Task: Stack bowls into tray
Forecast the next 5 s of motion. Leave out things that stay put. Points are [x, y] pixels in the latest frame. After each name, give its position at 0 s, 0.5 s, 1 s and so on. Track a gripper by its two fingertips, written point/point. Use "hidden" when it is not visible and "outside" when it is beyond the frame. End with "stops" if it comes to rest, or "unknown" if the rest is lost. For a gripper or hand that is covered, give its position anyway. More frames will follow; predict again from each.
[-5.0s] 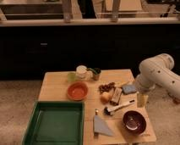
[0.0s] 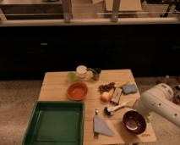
dark purple bowl: [134, 122] [134, 122] [134, 121] [134, 121] [134, 120] [134, 119] [133, 119] [133, 118] [133, 118] [133, 117] [131, 116]
robot's right gripper: [147, 119]/[126, 106] [147, 120]/[126, 108] [147, 121]/[125, 111] [146, 121]/[125, 112] [146, 121]/[125, 113] [145, 120]/[124, 113] [140, 115]/[127, 111] [144, 117]/[123, 111] [144, 116]/[123, 111] [142, 115]/[122, 110] [141, 115]/[121, 110]

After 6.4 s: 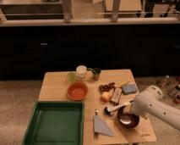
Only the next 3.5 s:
dark purple bowl: [128, 117] [126, 114] [123, 111] [120, 108] [117, 105] [115, 102] [112, 99] [109, 96]
robot's right gripper: [144, 117]/[124, 112] [137, 119]/[130, 117] [134, 118]/[133, 117] [136, 118]/[134, 117] [134, 113]/[133, 113] [133, 109]/[126, 107] [124, 102]/[123, 102] [119, 97]/[117, 96]

